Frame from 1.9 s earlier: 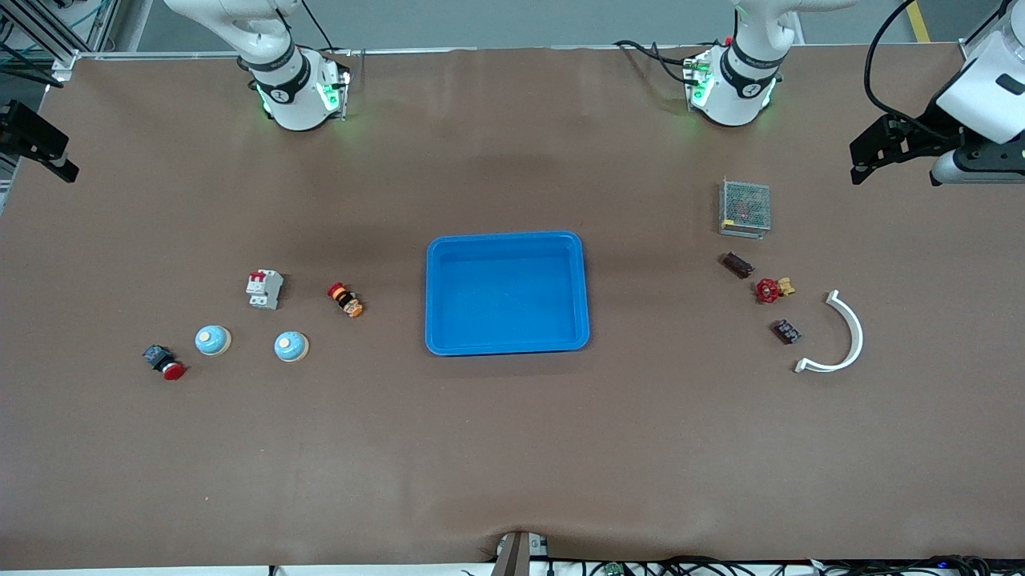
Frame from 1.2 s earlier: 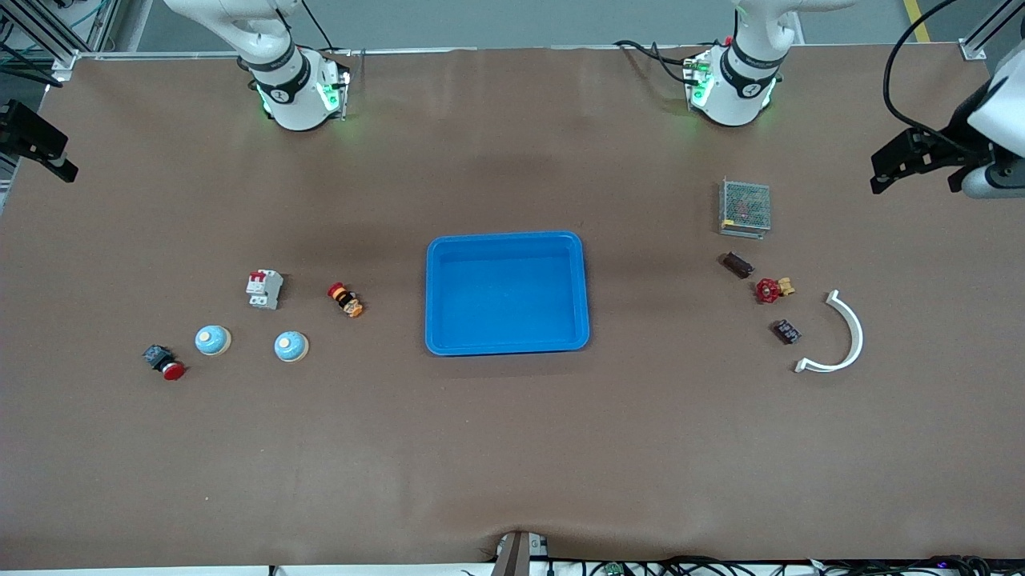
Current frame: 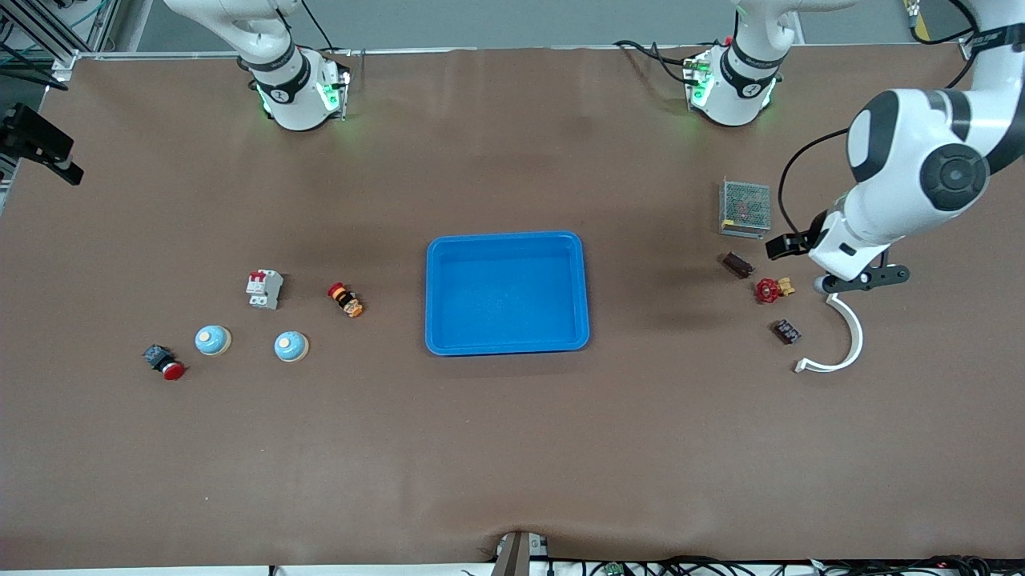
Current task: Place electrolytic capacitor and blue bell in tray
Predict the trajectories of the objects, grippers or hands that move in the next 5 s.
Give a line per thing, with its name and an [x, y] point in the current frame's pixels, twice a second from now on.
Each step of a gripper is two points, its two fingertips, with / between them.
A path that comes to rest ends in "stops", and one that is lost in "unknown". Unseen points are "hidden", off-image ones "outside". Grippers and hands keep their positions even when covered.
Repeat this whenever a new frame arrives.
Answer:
dark brown electrolytic capacitor: [737, 264] [737, 264] [737, 264] [737, 264] [736, 264] [721, 276] [670, 282] [612, 286] [562, 283] [553, 275] [553, 275]
robot's left gripper: [776, 252]/[825, 244] [753, 262]/[793, 246] [738, 274]/[771, 251] [733, 273]/[757, 250] [735, 269]/[744, 259] [723, 280]/[730, 270] [676, 290]/[681, 279] [611, 293]/[615, 280] [563, 289]/[564, 276] [553, 281]/[554, 268] [555, 286]/[557, 260]
robot's right gripper: [5, 183]/[79, 180] [83, 255]/[147, 249] [168, 324]/[221, 319] [224, 340]/[271, 334] [246, 349]/[290, 341] [259, 350]/[301, 341] [267, 352]/[308, 342] [272, 351]/[312, 341] stops

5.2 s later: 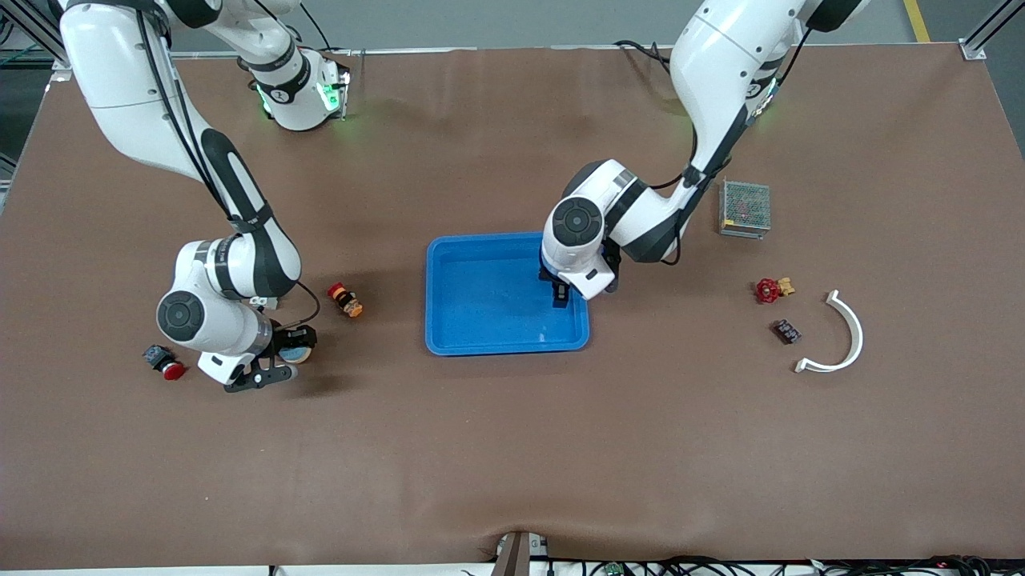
blue bell: [293, 347] [361, 323] [422, 298] [448, 292] [461, 286] [468, 278] stops
black electrolytic capacitor: [785, 331] [785, 331] [785, 331] [785, 331] [785, 331] [785, 331] [785, 331] [784, 337] [756, 339] [713, 337] [670, 335]
robot's left gripper: [559, 294]/[561, 255] [618, 316]/[625, 271] [695, 324]/[710, 281] [762, 326]/[787, 289] [783, 329]/[808, 297] [786, 330]/[806, 306] [782, 333]/[796, 316] [782, 336]/[791, 325] [761, 347]/[770, 335] [722, 345]/[729, 332] [669, 338]/[674, 324]
robot's right gripper: [283, 350]/[312, 343] [348, 320]/[378, 321] [412, 289]/[442, 294] [440, 285]/[468, 292] [445, 281]/[473, 288] [456, 271]/[485, 275] [458, 269]/[486, 273] [459, 269]/[487, 274] [453, 269]/[492, 275] [439, 259]/[480, 267] [364, 270]/[411, 272]

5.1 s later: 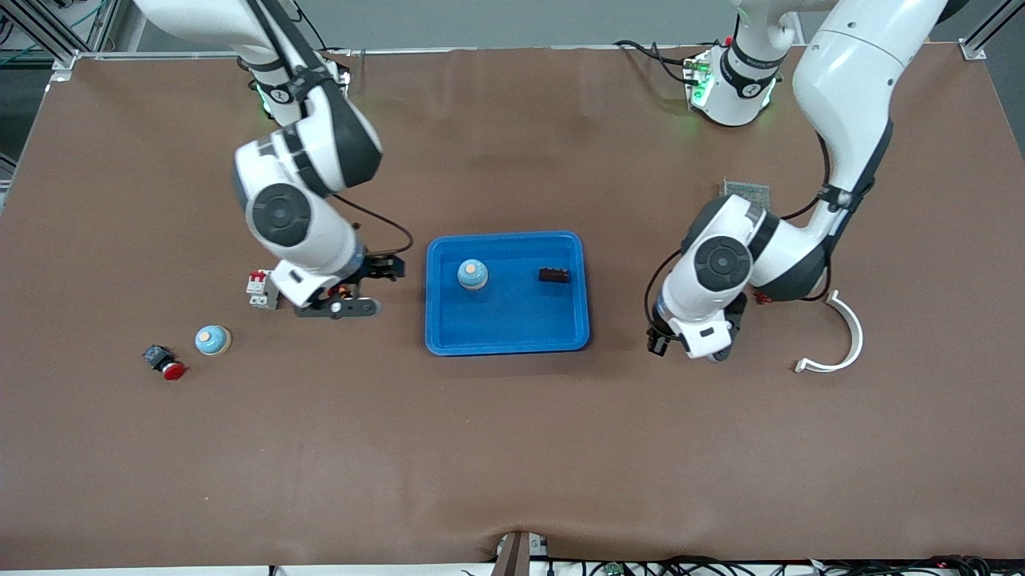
black electrolytic capacitor: [661, 334] [618, 326] [578, 318] [563, 314] stops
robot's left gripper: [657, 337]/[662, 323] [610, 331]/[614, 317] [574, 318]/[577, 303] [555, 314]/[556, 299] [556, 322]/[558, 302] [562, 355]/[567, 313] [591, 357]/[606, 314] [639, 351]/[664, 308] [696, 336]/[732, 296] [770, 320]/[821, 290] [828, 305]/[891, 285]
robot's right gripper: [346, 276]/[394, 275] [261, 305]/[308, 293] [201, 328]/[247, 310] [189, 354]/[231, 333] [179, 364]/[220, 341] [177, 363]/[216, 338] [192, 357]/[228, 333] [194, 353]/[230, 329] [195, 353]/[231, 329] [201, 351]/[227, 334] [204, 353]/[230, 336]

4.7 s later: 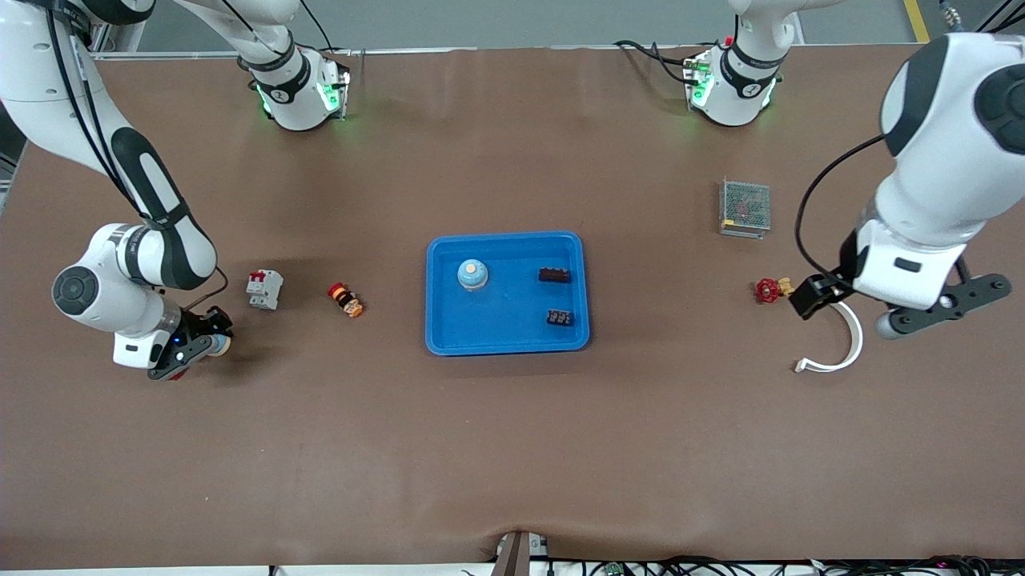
blue bell: [211, 339] [207, 346] [241, 346] [302, 342] [363, 338] [418, 332] [457, 327] [468, 322] [480, 317] stops
robot's left gripper: [806, 313]/[864, 290] [838, 283]/[903, 268] [873, 234]/[944, 226] [887, 208]/[960, 203] stops
robot's right gripper: [202, 351]/[228, 334] [196, 354]/[223, 336] [210, 362]/[242, 346] [292, 351]/[326, 344] [349, 337]/[383, 336] [405, 326]/[437, 329] [444, 324]/[475, 328] [458, 322]/[488, 325] [466, 316]/[495, 318] [469, 316]/[498, 318] [464, 315]/[504, 317]

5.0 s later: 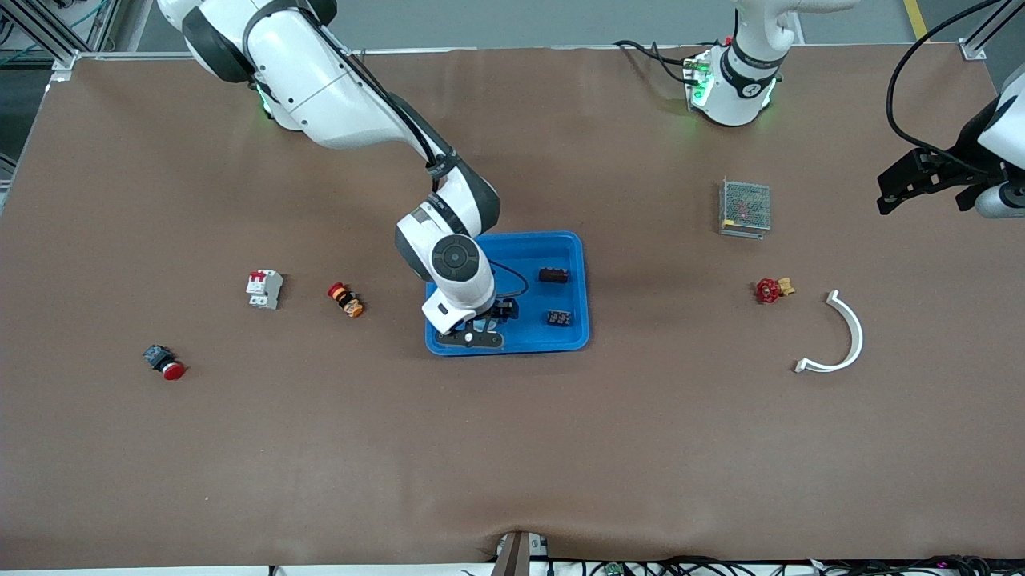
robot's left gripper: [882, 210]/[955, 205] [882, 210]/[954, 205] [880, 209]/[951, 205] [858, 205]/[928, 203] [855, 194]/[924, 192] [857, 191]/[926, 189] [857, 192]/[927, 189] [857, 192]/[927, 189] [857, 192]/[927, 189] [860, 193]/[930, 190] [867, 198]/[938, 195]
robot's right gripper: [464, 315]/[504, 317] [448, 291]/[492, 293] [411, 232]/[462, 234] [331, 190]/[389, 186] [216, 210]/[278, 201] [111, 196]/[178, 190] [62, 189]/[130, 187] [55, 194]/[124, 192] [58, 195]/[125, 193] [48, 194]/[117, 191] [48, 194]/[117, 192]

